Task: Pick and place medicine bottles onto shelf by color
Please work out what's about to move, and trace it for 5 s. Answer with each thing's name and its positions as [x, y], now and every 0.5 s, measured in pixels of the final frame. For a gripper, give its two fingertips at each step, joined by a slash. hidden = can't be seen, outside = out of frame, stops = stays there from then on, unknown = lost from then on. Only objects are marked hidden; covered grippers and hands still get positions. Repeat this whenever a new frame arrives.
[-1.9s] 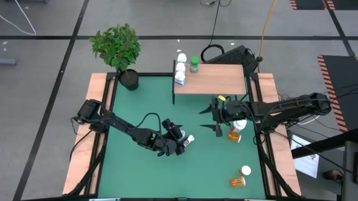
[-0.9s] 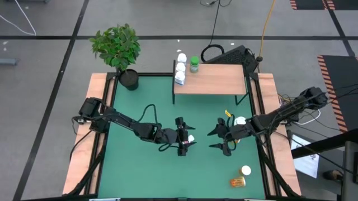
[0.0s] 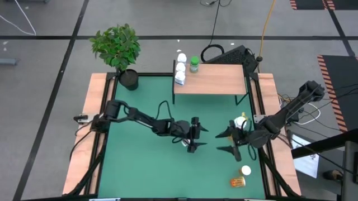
large white bottle with purple label: [238, 124] [238, 125] [237, 125] [236, 126] [231, 129] [218, 138] [210, 144] [210, 143] [210, 143] stops
robot's left gripper: [209, 132]/[207, 144] [208, 134]/[207, 146] [208, 136]/[206, 148] [210, 136]/[207, 148] [209, 133]/[208, 145] [209, 135]/[207, 147] [209, 143]/[205, 154] [210, 142]/[206, 153] stops
robot's right gripper: [217, 148]/[216, 138] [232, 125]/[235, 117] [241, 124]/[247, 114] [239, 127]/[245, 117] [232, 129]/[235, 122] [219, 140]/[218, 131] [211, 145]/[208, 135] [211, 144]/[208, 135] [210, 144]/[207, 134] stops

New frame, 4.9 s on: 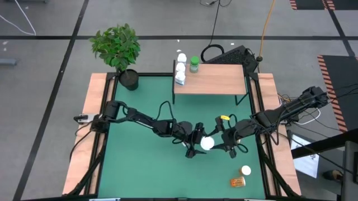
large white bottle with purple label: [207, 143] [206, 138] [205, 133] [205, 131] [206, 131] [207, 129] [207, 129] [208, 128] [208, 126] [208, 124] [207, 122]
robot's left gripper: [211, 140]/[206, 155] [211, 139]/[209, 150] [207, 122]/[210, 133] [207, 123]/[210, 134] [208, 124]/[210, 135] [209, 123]/[212, 134] [208, 123]/[211, 135] [201, 120]/[204, 136] [206, 117]/[207, 134] [209, 118]/[210, 131] [209, 116]/[210, 127]
robot's right gripper: [209, 146]/[206, 136] [210, 145]/[206, 134] [210, 134]/[210, 123] [210, 136]/[210, 125] [212, 138]/[211, 124] [206, 137]/[206, 123] [205, 135]/[205, 124] [209, 135]/[209, 123] [208, 133]/[208, 122] [207, 130]/[208, 119] [207, 129]/[208, 118]

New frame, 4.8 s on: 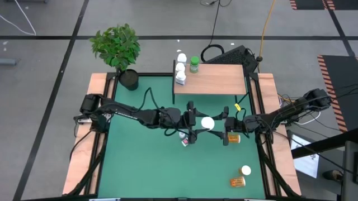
large white bottle with purple label: [208, 123] [206, 120] [202, 98] [196, 76] stops
robot's left gripper: [209, 117]/[210, 129] [208, 112]/[209, 123] [204, 91]/[206, 102] [196, 67]/[199, 75] [196, 67]/[199, 75] [195, 64]/[199, 73] [195, 61]/[199, 73] [190, 58]/[196, 72] [191, 78]/[195, 90] [187, 102]/[191, 112] [174, 113]/[178, 122]
robot's right gripper: [207, 130]/[208, 119] [207, 127]/[208, 115] [207, 119]/[212, 106] [207, 118]/[212, 106] [207, 117]/[212, 104] [207, 116]/[212, 104] [207, 116]/[212, 104] [207, 118]/[212, 105] [207, 118]/[211, 105] [206, 119]/[209, 105] [199, 120]/[201, 106]

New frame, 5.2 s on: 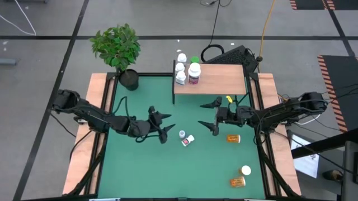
orange pill bottle with white cap: [234, 138] [234, 138] [234, 138] [234, 138] [234, 138] [234, 138] [234, 138] [234, 138] [233, 138] [224, 143] [215, 141]
robot's left gripper: [172, 115]/[176, 124] [171, 114]/[175, 122] [171, 114]/[175, 123] [171, 114]/[175, 123] [175, 113]/[178, 122] [178, 112]/[181, 120] [179, 113]/[182, 122] [179, 114]/[182, 123] [179, 114]/[182, 123] [180, 115]/[182, 125] [199, 132]/[198, 144]
robot's right gripper: [198, 120]/[200, 106] [198, 121]/[200, 106] [198, 121]/[200, 106] [197, 120]/[199, 106] [199, 126]/[201, 113] [205, 134]/[208, 122] [218, 142]/[220, 131] [233, 142]/[236, 132] [236, 142]/[239, 132] [226, 147]/[228, 141] [212, 144]/[213, 138]

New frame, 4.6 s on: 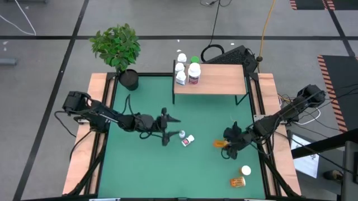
orange pill bottle with white cap: [222, 144] [214, 141] [211, 140] [209, 141] [211, 142] [215, 156] stops
robot's left gripper: [181, 121]/[182, 131] [201, 131]/[200, 144] [208, 134]/[205, 145] [208, 136]/[206, 144] [209, 136]/[209, 143] [215, 150]/[211, 157] [214, 153]/[210, 161] [214, 152]/[210, 160] [215, 150]/[211, 158] stops
robot's right gripper: [222, 148]/[224, 142] [212, 145]/[213, 139] [211, 145]/[213, 140] [210, 147]/[211, 141] [213, 154]/[209, 143] [219, 154]/[212, 141] [219, 161]/[217, 149] [214, 166]/[214, 154] [213, 164]/[213, 152] [210, 160]/[210, 150] [210, 159]/[209, 152]

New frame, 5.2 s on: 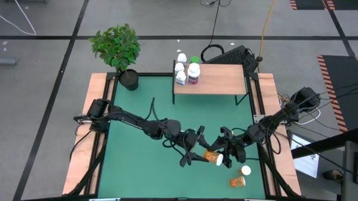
orange pill bottle with white cap: [213, 157] [210, 147] [208, 133] [206, 125] [206, 125] [206, 125] [205, 125] [205, 120] [199, 101] [195, 88] [193, 86]
robot's left gripper: [215, 150]/[211, 159] [213, 136]/[209, 150] [207, 122]/[206, 135] [208, 117]/[209, 130] [209, 120]/[210, 130] [209, 120]/[210, 130] [208, 119]/[209, 132] [208, 116]/[210, 125] [199, 88]/[204, 95] [194, 82]/[199, 88] [191, 78]/[198, 85]
robot's right gripper: [209, 158]/[208, 151] [206, 150]/[206, 142] [204, 131]/[204, 124] [204, 128]/[205, 122] [204, 129]/[205, 122] [204, 129]/[205, 122] [204, 128]/[204, 122] [204, 127]/[205, 119] [208, 111]/[215, 100] stops

